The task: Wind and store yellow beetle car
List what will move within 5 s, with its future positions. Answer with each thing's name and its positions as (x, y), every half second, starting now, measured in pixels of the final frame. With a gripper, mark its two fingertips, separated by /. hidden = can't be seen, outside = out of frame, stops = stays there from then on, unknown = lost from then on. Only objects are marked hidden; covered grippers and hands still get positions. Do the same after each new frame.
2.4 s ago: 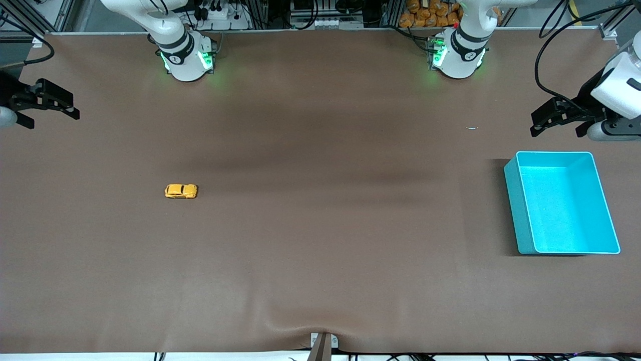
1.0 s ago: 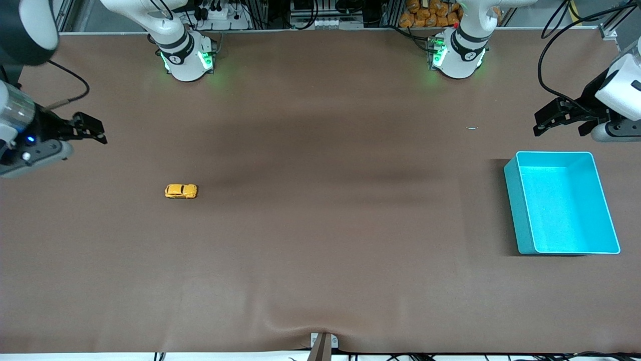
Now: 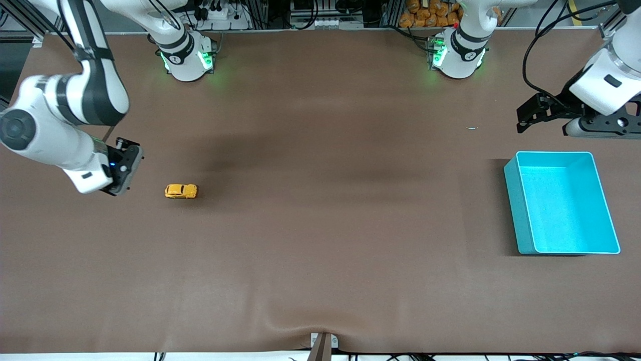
robot's left gripper: (520, 130)/(561, 132) (497, 124)/(539, 128) (515, 128)/(558, 130) (527, 131)/(569, 133) (527, 132)/(570, 134) (527, 134)/(569, 134) (512, 136)/(552, 135) (506, 139)/(544, 137) (506, 139)/(544, 137) (504, 140)/(542, 136) (501, 140)/(538, 137)
robot's right gripper: (126, 186)/(140, 158) (156, 193)/(162, 166) (165, 197)/(169, 172) (170, 201)/(174, 179) (177, 201)/(180, 184) (178, 198)/(180, 186) (180, 198)/(181, 186) (185, 198)/(186, 186) (183, 198)/(184, 186) (174, 198)/(176, 187) (167, 198)/(168, 187)

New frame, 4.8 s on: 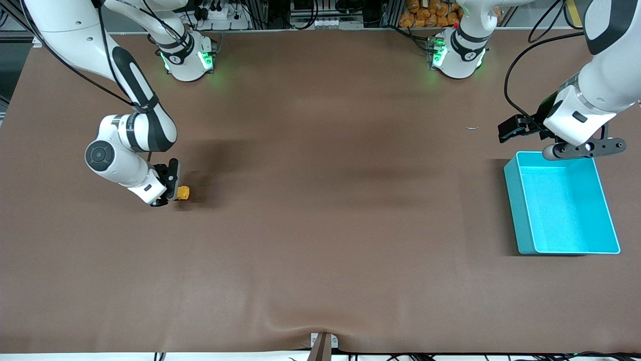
yellow beetle toy car: (173, 193) (165, 193) (158, 193) (151, 194) (147, 194) (157, 194) (172, 195) (281, 194) (395, 186) (473, 177) (488, 175)
robot's left gripper: (502, 139)/(539, 136) (503, 141)/(540, 138) (504, 143)/(540, 140) (504, 144)/(540, 141) (496, 151)/(530, 142) (489, 152)/(521, 141) (480, 152)/(511, 140) (474, 153)/(503, 139) (468, 155)/(495, 138) (461, 163)/(480, 140) (471, 168)/(480, 143)
robot's right gripper: (171, 198)/(172, 187) (163, 198)/(164, 187) (155, 199)/(157, 187) (147, 199)/(149, 188) (143, 199)/(145, 188) (140, 199)/(142, 188) (129, 205)/(134, 182) (117, 199)/(123, 174) (112, 200)/(121, 175) (83, 195)/(102, 170) (54, 188)/(81, 165)

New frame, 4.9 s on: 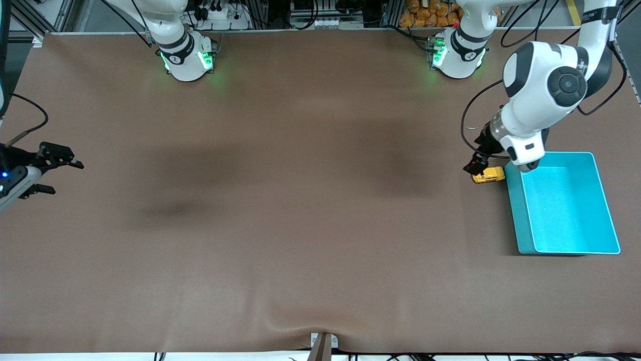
yellow beetle toy car: (488, 175) (488, 175) (488, 175) (488, 175) (488, 175) (488, 175) (488, 175) (489, 175) (481, 177) (507, 179) (539, 180)
robot's left gripper: (467, 169)/(477, 144) (484, 167)/(486, 140) (496, 170)/(493, 144) (490, 176)/(488, 152) (494, 182)/(492, 159) (488, 181)/(488, 158) (492, 182)/(492, 160) (493, 181)/(492, 170) (485, 185)/(486, 174) (510, 187)/(514, 175) (538, 187)/(547, 176)
robot's right gripper: (55, 190)/(81, 166) (44, 178)/(76, 157) (33, 164)/(70, 152) (29, 142)/(70, 136) (33, 131)/(74, 125) stops

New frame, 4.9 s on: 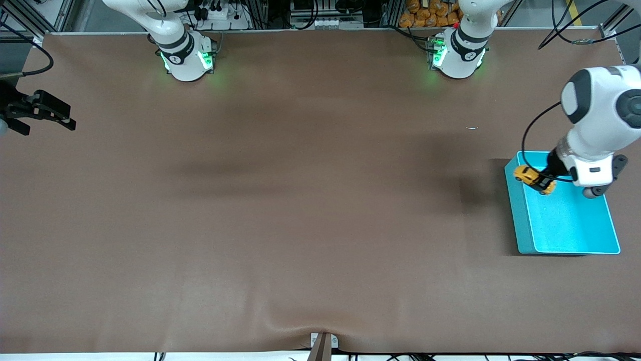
yellow beetle toy car: (535, 179) (566, 184) (571, 190) (564, 191) (557, 196) (555, 199) (553, 201) (556, 203) (554, 208) stops
robot's left gripper: (534, 187)/(542, 176) (563, 189)/(575, 183) (564, 195)/(579, 192) (557, 195)/(572, 194) (550, 199)/(564, 198) (549, 203)/(563, 203) (547, 204)/(561, 204) (549, 205)/(563, 205) (546, 208)/(570, 208) (551, 213)/(581, 213) (556, 209)/(591, 209)

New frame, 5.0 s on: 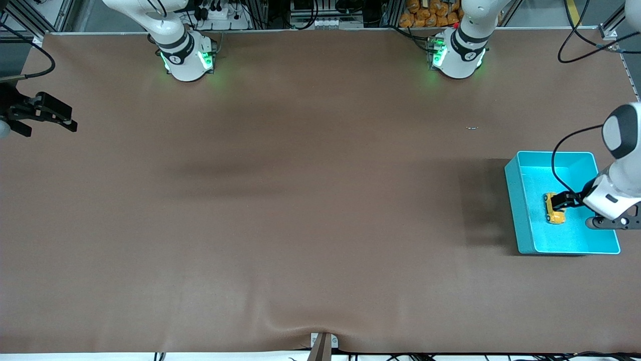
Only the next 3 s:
robot's left gripper: (556, 209)/(591, 208) (552, 188)/(588, 187) (545, 153)/(584, 150) (536, 122)/(577, 121) (541, 117)/(584, 116) (535, 116)/(577, 117) (534, 115)/(576, 117)

